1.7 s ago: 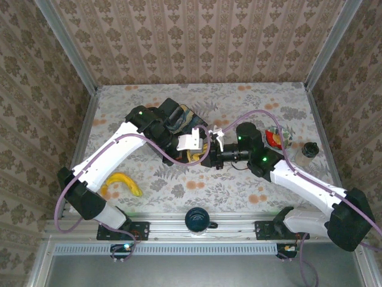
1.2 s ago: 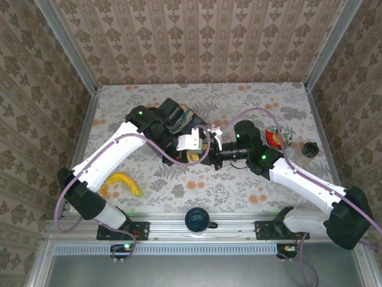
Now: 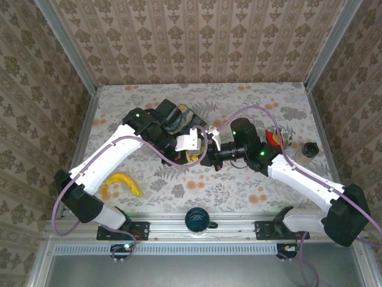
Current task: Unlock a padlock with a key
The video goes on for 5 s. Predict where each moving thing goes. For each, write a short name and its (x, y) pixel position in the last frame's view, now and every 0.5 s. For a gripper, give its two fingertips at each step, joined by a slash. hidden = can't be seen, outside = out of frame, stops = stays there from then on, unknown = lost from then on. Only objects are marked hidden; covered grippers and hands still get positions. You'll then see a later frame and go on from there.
small metal key: hidden hidden (220, 151) (227, 150) (226, 150) (227, 155) (225, 162) (216, 164) (209, 159) (207, 156) (206, 154)
robot's left gripper: (188, 162)/(188, 162) (175, 131)/(185, 142) (181, 148)/(202, 148) (184, 154)/(199, 151) (186, 154)/(197, 151) (188, 154)/(194, 151) (191, 155)/(196, 153) (197, 157)/(201, 154) (201, 152)/(204, 149) (202, 151)/(204, 147) (202, 149)/(204, 145)
robot's right gripper: (193, 159)/(193, 159) (210, 152)/(211, 152) (223, 152)/(223, 152) (230, 151)/(231, 151) (229, 151)/(230, 151) (229, 151)/(229, 151) (229, 164)/(230, 164) (218, 165)/(218, 165) (211, 160)/(211, 160) (209, 157)/(209, 157) (209, 155)/(209, 155)

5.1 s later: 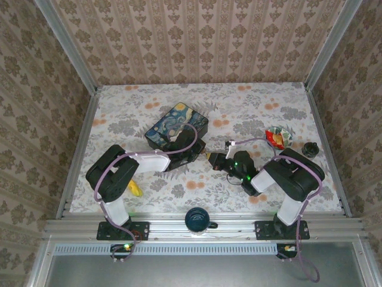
Starry Night painted box: (177, 126) (177, 126) (175, 126) (173, 126) (172, 126) stops
small metal key: (205, 154) (205, 151) (205, 149) (206, 147) (206, 145) hidden (205, 147) (204, 148) (203, 148) (202, 148) hidden
robot's left gripper: (202, 149)/(204, 145) (203, 148)/(205, 144) (202, 148)/(204, 144) (199, 146)/(201, 142) (205, 146)/(205, 146) (209, 152)/(217, 140) (186, 143)/(197, 134) (192, 147)/(200, 140) (196, 144)/(200, 140) (196, 143)/(197, 142) (196, 144)/(197, 143)
robot's right gripper: (209, 154)/(209, 154) (208, 152)/(208, 153) (206, 150)/(206, 150) (203, 149)/(203, 149) (208, 146)/(208, 147) (207, 148)/(207, 148) (205, 146)/(205, 146) (204, 147)/(204, 147) (202, 147)/(202, 147) (200, 146)/(200, 148) (205, 147)/(209, 149)

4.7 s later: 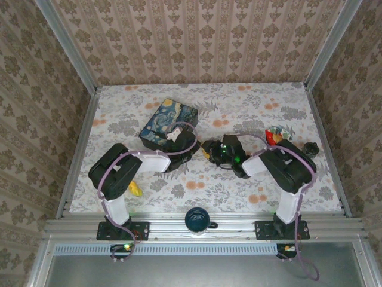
robot's left gripper: (196, 142)/(197, 142) (197, 147)/(197, 145) (198, 152)/(198, 151) (200, 153)/(200, 152) (200, 153)/(201, 152) (200, 151)/(201, 150) (200, 148)/(201, 147) (197, 156)/(207, 140) (175, 138)/(193, 129) (151, 133)/(173, 130) (151, 137)/(172, 135)
robot's right gripper: (201, 147)/(203, 151) (206, 156)/(210, 155) (204, 163)/(210, 157) (199, 159)/(204, 153) (201, 157)/(205, 153) (202, 154)/(202, 153) (201, 153)/(201, 153) (204, 148)/(204, 148) (200, 147)/(201, 147) (197, 146)/(198, 146) (194, 147)/(195, 147)

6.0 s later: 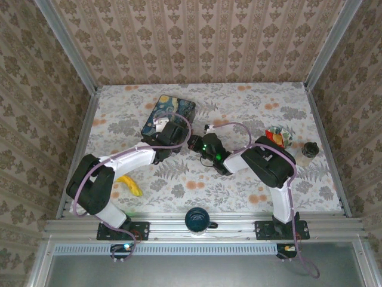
Starry Night painted box: (168, 123) (169, 123) (169, 124) (170, 124) (170, 124) (170, 124) (170, 124) (172, 124) (176, 124) (181, 125) (186, 126)
small brass padlock: (191, 134) (196, 131) (201, 129) (213, 134) (227, 144) (229, 148) stops
robot's left gripper: (158, 139)/(170, 138) (159, 141)/(171, 139) (154, 144)/(171, 141) (136, 143)/(156, 133) (132, 146)/(150, 134) (133, 148)/(148, 134) (140, 147)/(154, 133) (148, 141)/(159, 129) (156, 124)/(164, 117) (162, 120)/(171, 113) (125, 113)/(143, 105)
robot's right gripper: (189, 137)/(189, 137) (195, 132)/(195, 133) (199, 133)/(199, 133) (219, 143)/(220, 143) (225, 157)/(232, 160) (229, 140)/(249, 145) (195, 106)/(211, 102) (181, 103)/(191, 100) (200, 119)/(208, 118) (203, 128)/(215, 129) (223, 120)/(245, 119)

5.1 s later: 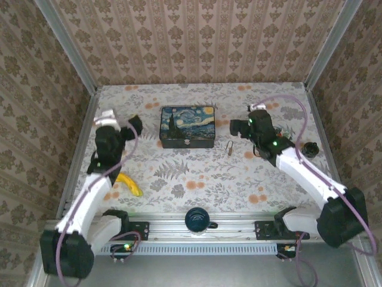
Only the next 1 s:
robot's left gripper: (114, 123)/(134, 116) (108, 145)/(130, 142) (116, 141)/(136, 141)
robot's right gripper: (235, 123)/(258, 123) (262, 135)/(285, 136) (257, 137)/(278, 137)

